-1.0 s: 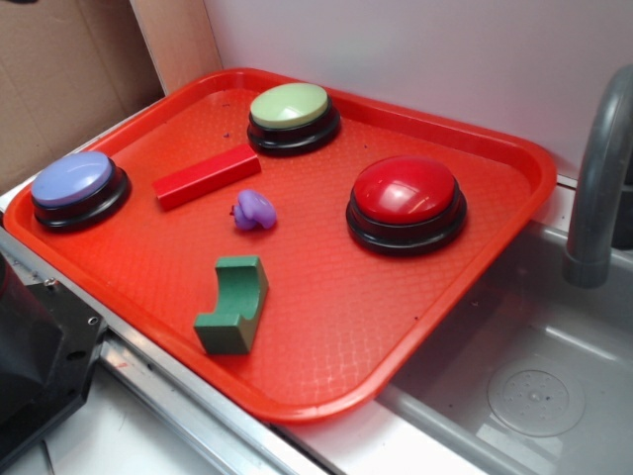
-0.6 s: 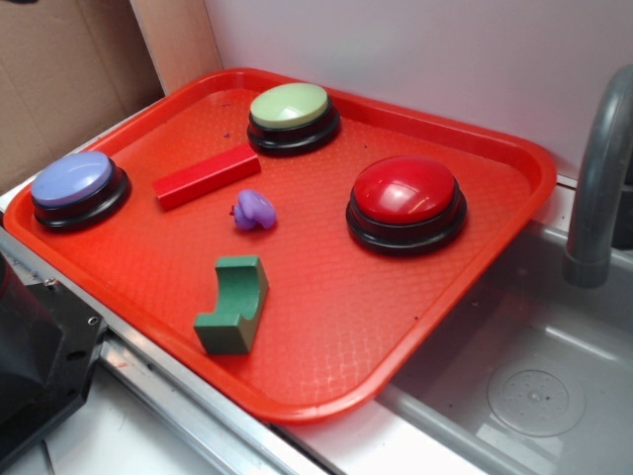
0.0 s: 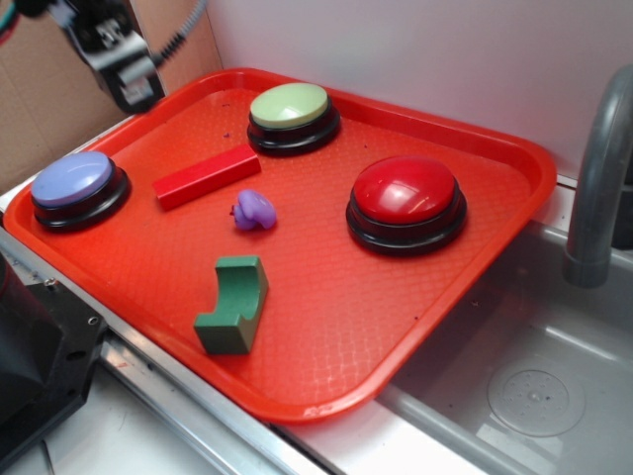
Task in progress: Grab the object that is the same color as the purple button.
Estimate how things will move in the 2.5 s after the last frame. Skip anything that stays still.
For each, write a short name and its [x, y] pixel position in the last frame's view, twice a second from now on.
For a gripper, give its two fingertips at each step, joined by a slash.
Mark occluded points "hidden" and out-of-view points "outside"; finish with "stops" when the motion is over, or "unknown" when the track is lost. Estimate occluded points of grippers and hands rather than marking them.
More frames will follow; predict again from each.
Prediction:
robot's right gripper: [110, 60]/[144, 91] [212, 134]/[247, 175] [240, 182]/[271, 225] [239, 208]/[268, 251] [240, 210]/[263, 239] [182, 129]/[214, 146]

